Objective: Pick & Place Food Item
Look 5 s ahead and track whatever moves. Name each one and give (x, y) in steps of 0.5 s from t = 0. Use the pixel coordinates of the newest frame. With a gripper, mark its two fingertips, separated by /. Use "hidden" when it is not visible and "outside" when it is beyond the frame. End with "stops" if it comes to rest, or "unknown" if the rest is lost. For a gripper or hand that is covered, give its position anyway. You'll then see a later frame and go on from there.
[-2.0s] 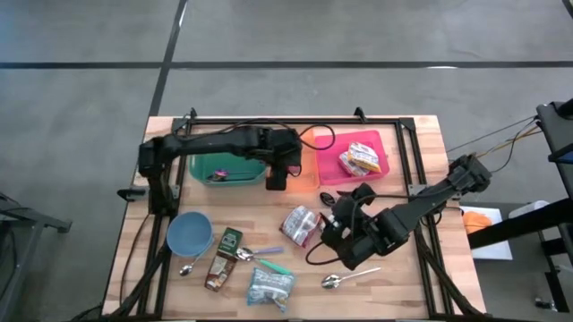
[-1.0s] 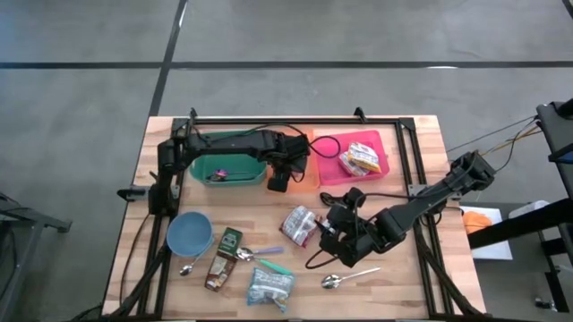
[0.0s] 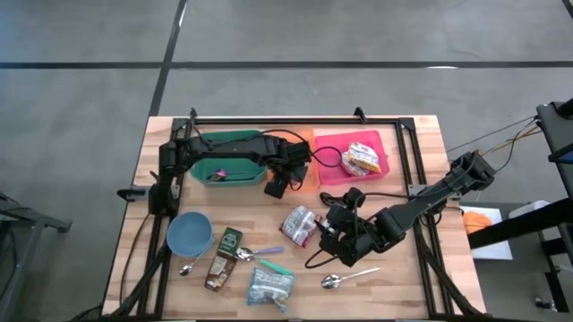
robot's left gripper: (291, 171)/(286, 182) (291, 175)/(286, 185) (287, 174)/(283, 184) (288, 173)/(283, 185) (286, 172)/(282, 185) (283, 169)/(280, 182) (283, 170)/(279, 183) (284, 168)/(277, 188) (283, 167)/(277, 186) (280, 174)/(275, 193) (253, 206)/(246, 222)

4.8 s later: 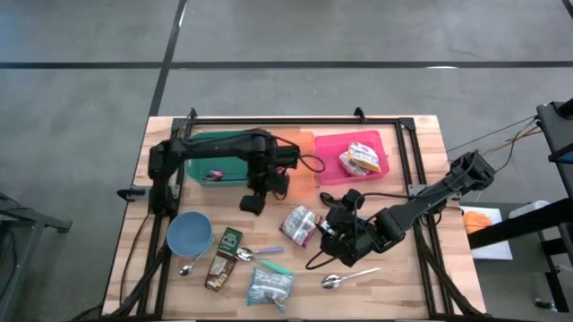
robot's left gripper: (262, 199)/(257, 215) (245, 209)/(239, 226) (216, 206)/(228, 222) (241, 231)/(242, 253) (258, 238)/(255, 253) (264, 239)/(261, 253) (264, 238)/(262, 252) (264, 244)/(263, 247) (264, 244)/(264, 244) (262, 243)/(262, 243) (253, 234)/(252, 246)

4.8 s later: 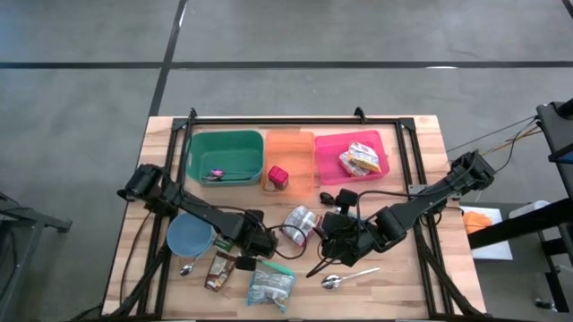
robot's left gripper: (257, 238)/(255, 247) (253, 236)/(252, 245) (254, 242)/(254, 243) (255, 242)/(255, 242) (253, 237)/(253, 237) (250, 232)/(250, 232) (238, 211)/(238, 211) (227, 178)/(227, 178) (224, 163)/(224, 163) (221, 177)/(221, 177) (230, 179)/(230, 179)

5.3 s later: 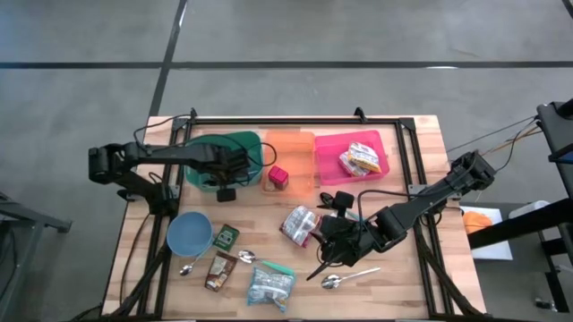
robot's left gripper: (231, 179)/(231, 179) (229, 184)/(229, 184) (229, 185)/(229, 185) (229, 182)/(229, 188) (227, 179)/(230, 191) (228, 176)/(231, 189) (223, 174)/(226, 188) (218, 170)/(224, 184) (223, 203)/(227, 213) (229, 215)/(235, 222) (225, 220)/(237, 234)

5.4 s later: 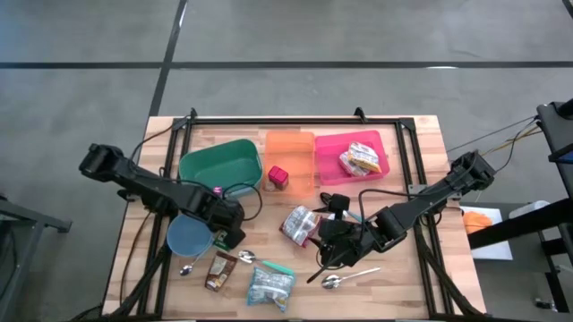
green spice container: (226, 238) (226, 238) (226, 238) (227, 239) (229, 240) (238, 249) (249, 259) (256, 266) stops
robot's left gripper: (222, 224)/(237, 239) (220, 229)/(235, 244) (221, 230)/(236, 246) (228, 232)/(238, 247) (231, 234)/(238, 245) (243, 241)/(248, 254) (261, 260)/(259, 277) (271, 263)/(266, 281) (270, 266)/(264, 284) (270, 269)/(263, 288) (270, 268)/(261, 290)
robot's right gripper: (309, 237)/(313, 212) (308, 237)/(313, 212) (308, 237)/(313, 212) (308, 237)/(313, 212) (308, 237)/(312, 212) (298, 233)/(305, 208) (296, 252)/(292, 227) (284, 277)/(274, 256) (273, 284)/(262, 266) (267, 280)/(262, 273) (267, 280)/(263, 275)

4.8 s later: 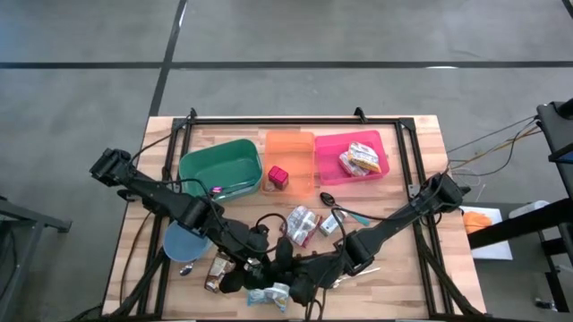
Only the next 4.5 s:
green spice container: (256, 267) (256, 269) (267, 214) (286, 166) hidden hidden hidden hidden hidden hidden
robot's left gripper: (270, 270)/(262, 289) (262, 259)/(255, 283) (230, 201)/(234, 224) (222, 184)/(229, 206) (217, 172)/(226, 193) stops
robot's right gripper: (267, 280)/(263, 274) (265, 274)/(262, 268) (279, 208)/(281, 199) (292, 168)/(296, 162) (303, 154)/(309, 150) (302, 158)/(308, 155) (302, 169)/(307, 166) (301, 176)/(306, 172) (299, 181)/(305, 177) (298, 185)/(305, 178)

